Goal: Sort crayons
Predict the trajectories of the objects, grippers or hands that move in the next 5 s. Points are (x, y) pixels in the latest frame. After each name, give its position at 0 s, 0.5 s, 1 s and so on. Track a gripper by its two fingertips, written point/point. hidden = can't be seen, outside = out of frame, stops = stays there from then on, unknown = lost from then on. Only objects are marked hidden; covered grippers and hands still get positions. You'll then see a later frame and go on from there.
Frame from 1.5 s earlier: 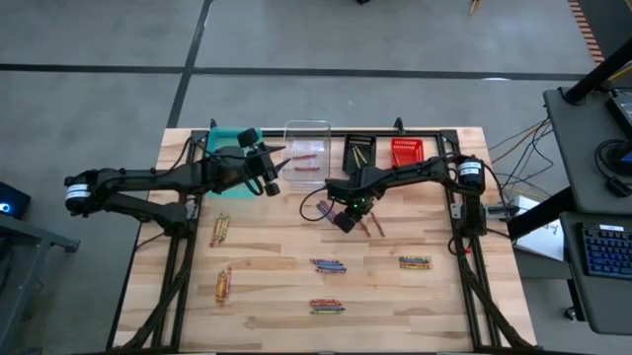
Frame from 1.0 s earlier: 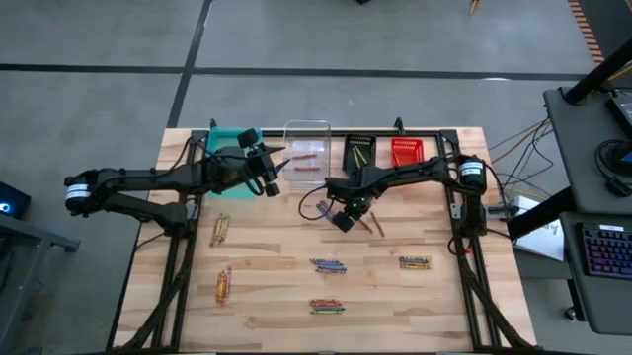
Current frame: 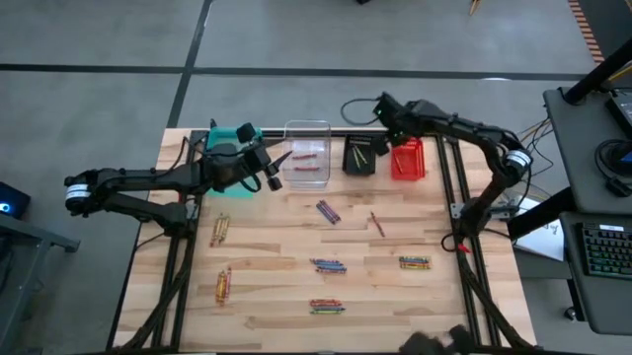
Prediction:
orange crayon: (403, 141) (404, 146) (404, 152) (406, 157) (406, 157) (406, 157) hidden hidden hidden (406, 157) (406, 157)
robot's left gripper: (287, 139)/(292, 149) (273, 102)/(281, 111) (272, 96)/(280, 105) (278, 101)/(286, 110) (286, 135)/(292, 143) (264, 185)/(270, 193) (238, 229)/(245, 235) (227, 254)/(236, 259) (227, 247)/(236, 252) (267, 255)/(272, 262) (296, 243)/(298, 254)
robot's right gripper: (395, 139)/(395, 139) (402, 140)/(402, 140) (402, 146)/(402, 146) (400, 147)/(402, 146) (394, 141)/(397, 139) (373, 144)/(375, 142) (371, 151)/(373, 149) (371, 150)/(373, 148) (368, 156)/(369, 154) (361, 177)/(362, 174) (360, 208)/(360, 205)

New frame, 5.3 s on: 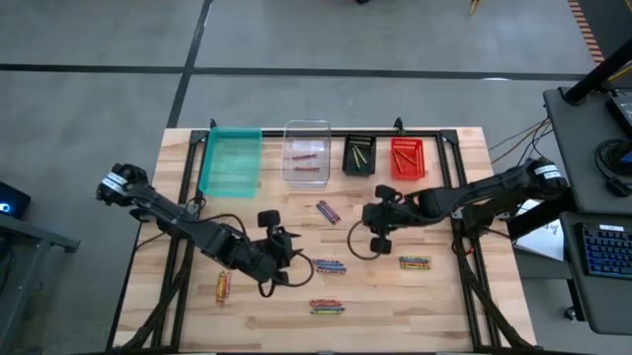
robot's left gripper: (300, 236)/(302, 247) (324, 223)/(323, 233) (328, 217)/(326, 225) (327, 213)/(324, 221) (327, 215)/(323, 224) (325, 218)/(322, 226) (325, 214)/(322, 222) (325, 215)/(322, 223) (326, 216)/(325, 219) stops
robot's right gripper: (363, 224)/(363, 221) (362, 231)/(362, 228) (356, 230)/(356, 227) (351, 226)/(351, 223) stops

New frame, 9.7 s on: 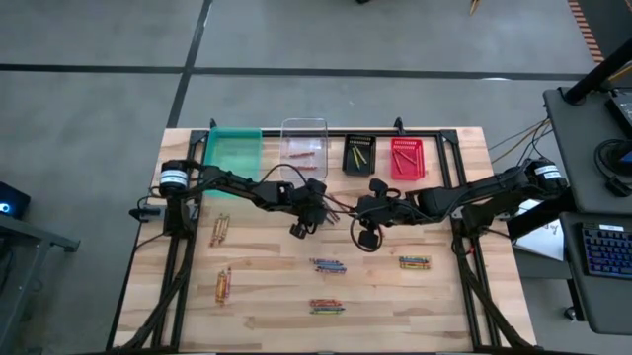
blue crayon: (325, 214) (325, 214) (325, 214) (325, 214) (324, 215) (321, 217) hidden hidden hidden (232, 154) (232, 154)
robot's left gripper: (323, 211)/(320, 216) (323, 212)/(321, 217) (322, 214)/(320, 219) (320, 215)/(318, 220) (319, 218)/(319, 218) (316, 215)/(316, 215) (302, 207)/(302, 208) (259, 161)/(259, 161) (226, 147)/(226, 147) stops

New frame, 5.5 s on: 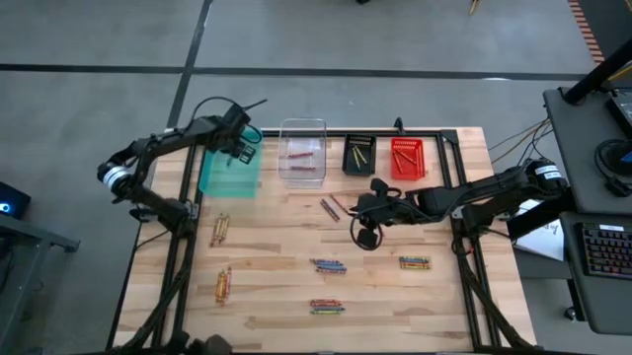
robot's left gripper: (230, 146)/(236, 150) (265, 144)/(270, 149) (279, 156)/(283, 163) (279, 156)/(283, 163) (279, 156)/(283, 163) (284, 153)/(288, 160) (285, 154)/(289, 160) (287, 141)/(291, 148) (274, 133)/(278, 140) stops
robot's right gripper: (349, 213)/(349, 210) (346, 211)/(347, 209) (375, 219)/(376, 217) (375, 219)/(378, 215) (373, 226)/(378, 221) (374, 222)/(375, 222) (361, 208)/(361, 208) (322, 166)/(323, 166) (303, 134)/(303, 134) (299, 133)/(299, 133) (302, 143)/(302, 143)

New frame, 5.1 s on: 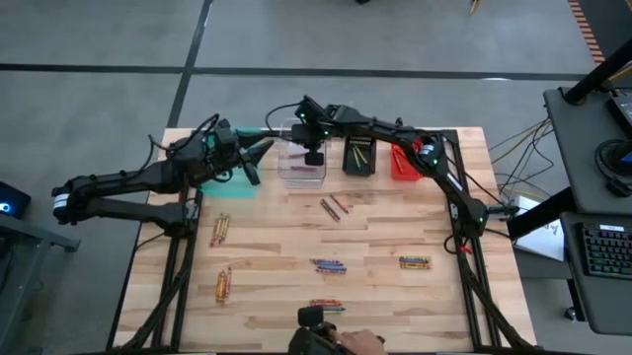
robot's left gripper: (269, 133)/(273, 140) (263, 137)/(268, 143) (265, 137)/(269, 144) (265, 148)/(269, 154) (271, 173)/(274, 178) (258, 210)/(263, 213) (228, 219)/(235, 222) stops
robot's right gripper: (302, 144)/(302, 144) (302, 144)/(302, 144) (302, 147)/(302, 141) (305, 141)/(305, 135) (328, 138)/(328, 131) (334, 152)/(333, 146) (332, 157)/(331, 150) (332, 158)/(331, 151) (334, 163)/(333, 156) stops

